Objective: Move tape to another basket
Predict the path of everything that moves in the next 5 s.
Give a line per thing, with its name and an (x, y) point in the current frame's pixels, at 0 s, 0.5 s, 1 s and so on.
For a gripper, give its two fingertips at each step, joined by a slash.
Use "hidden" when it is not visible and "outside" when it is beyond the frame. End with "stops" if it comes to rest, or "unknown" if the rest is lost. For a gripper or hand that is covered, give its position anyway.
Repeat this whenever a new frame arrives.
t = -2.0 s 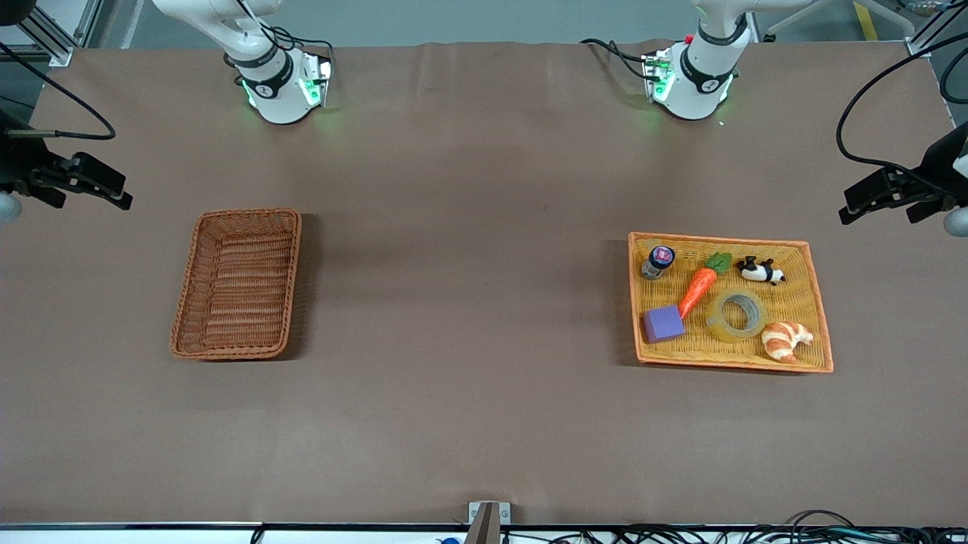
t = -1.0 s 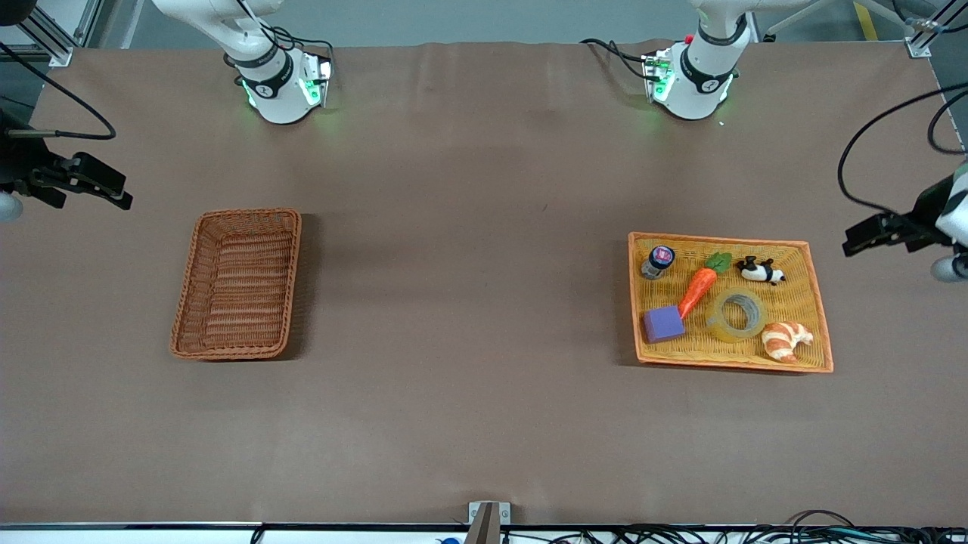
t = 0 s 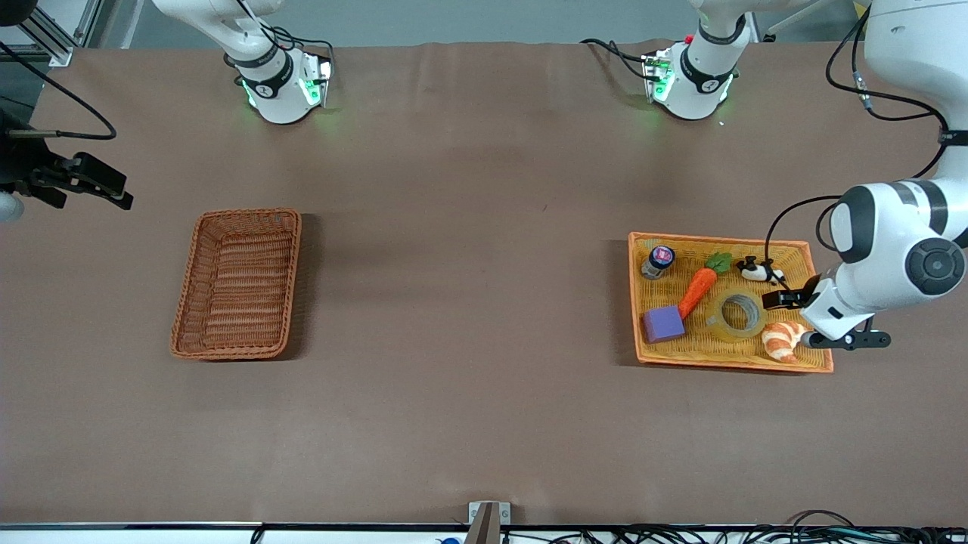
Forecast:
yellow tape roll: (737, 316) (737, 316) (737, 316) (720, 314) (683, 310) (647, 306) (602, 305) (547, 309) (522, 310) (496, 301) (486, 297)
robot's left gripper: (769, 305)/(813, 304) (752, 310)/(791, 309) (745, 307)/(781, 307) (757, 308)/(766, 309) (784, 311)/(795, 312) (713, 307)/(724, 308) (598, 306)/(608, 306) (561, 305)/(571, 305) (539, 307)/(549, 306) (504, 298)/(514, 297) (502, 292)/(511, 292)

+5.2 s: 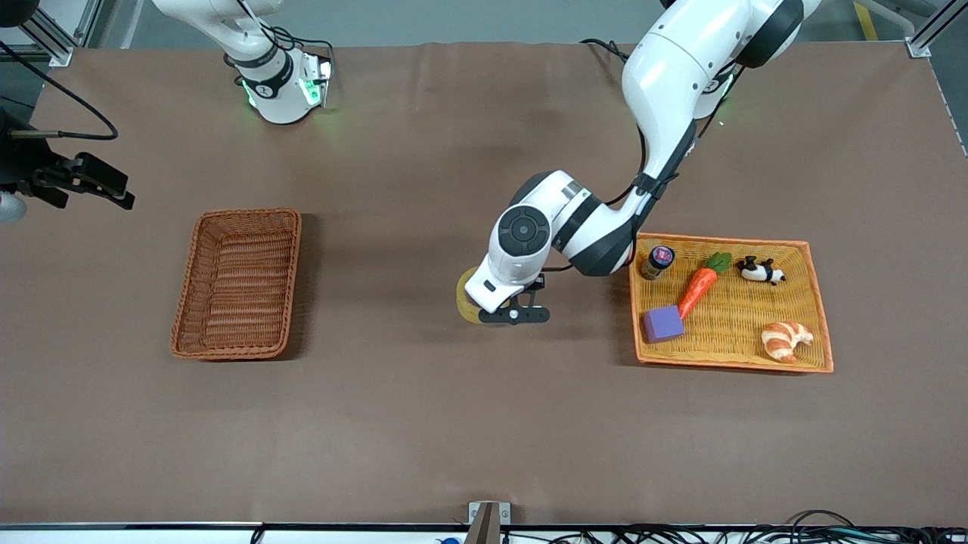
yellow tape roll: (484, 296) (473, 298) (466, 298) (467, 296) (467, 296) (467, 296) (467, 296) (467, 296) (467, 296) (459, 301) (423, 307)
robot's left gripper: (500, 292)/(509, 292) (488, 293)/(497, 293) (475, 292)/(489, 293) (472, 286)/(515, 287) (563, 275)/(614, 274) (676, 232)/(735, 234) (735, 225)/(797, 228) (772, 215)/(832, 218) (799, 173)/(860, 174) (780, 189)/(836, 189) (772, 217)/(829, 218)
robot's right gripper: (68, 202)/(129, 203) (69, 202)/(130, 203) (70, 202)/(131, 203) (77, 204)/(138, 205) (229, 271)/(284, 261) (371, 309)/(417, 302) (424, 302)/(465, 293) (433, 306)/(471, 296) (436, 304)/(466, 296) (445, 303)/(454, 301) (403, 316)/(414, 315)

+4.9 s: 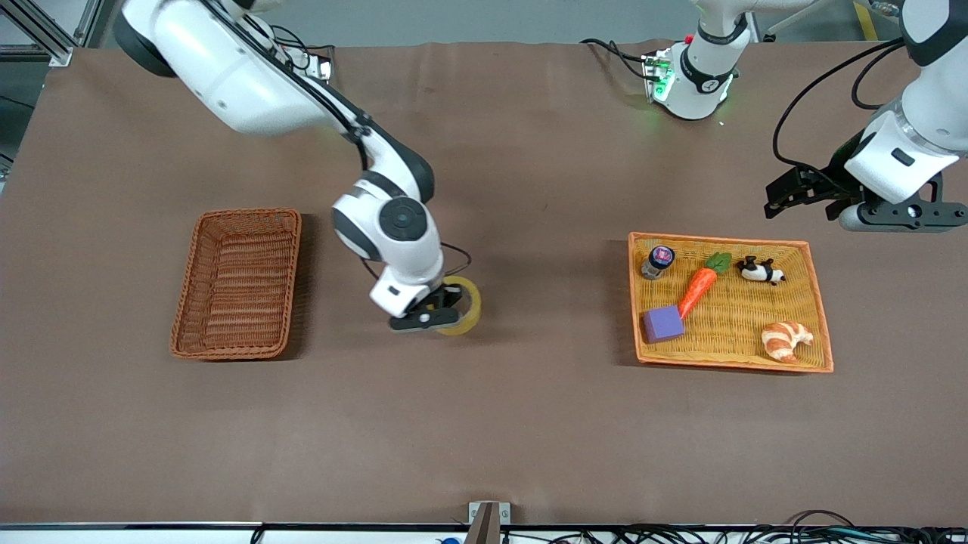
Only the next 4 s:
yellow tape roll: (452, 305) (343, 311) (237, 315) (237, 286) (242, 275) (251, 276) stops
robot's left gripper: (768, 214)/(825, 215) (791, 229)/(852, 230) (794, 238)/(855, 238) (798, 240)/(860, 240) (800, 242)/(862, 242) (802, 245)/(864, 244) (818, 248)/(885, 245) (819, 248)/(886, 245) (833, 249)/(898, 245)
robot's right gripper: (427, 313)/(436, 312) (316, 318)/(328, 319) (204, 318)/(217, 319) (209, 289)/(220, 288) (214, 279)/(224, 278) (229, 283)/(240, 282) (200, 290)/(235, 288) (62, 257)/(121, 263) (41, 209)/(100, 221)

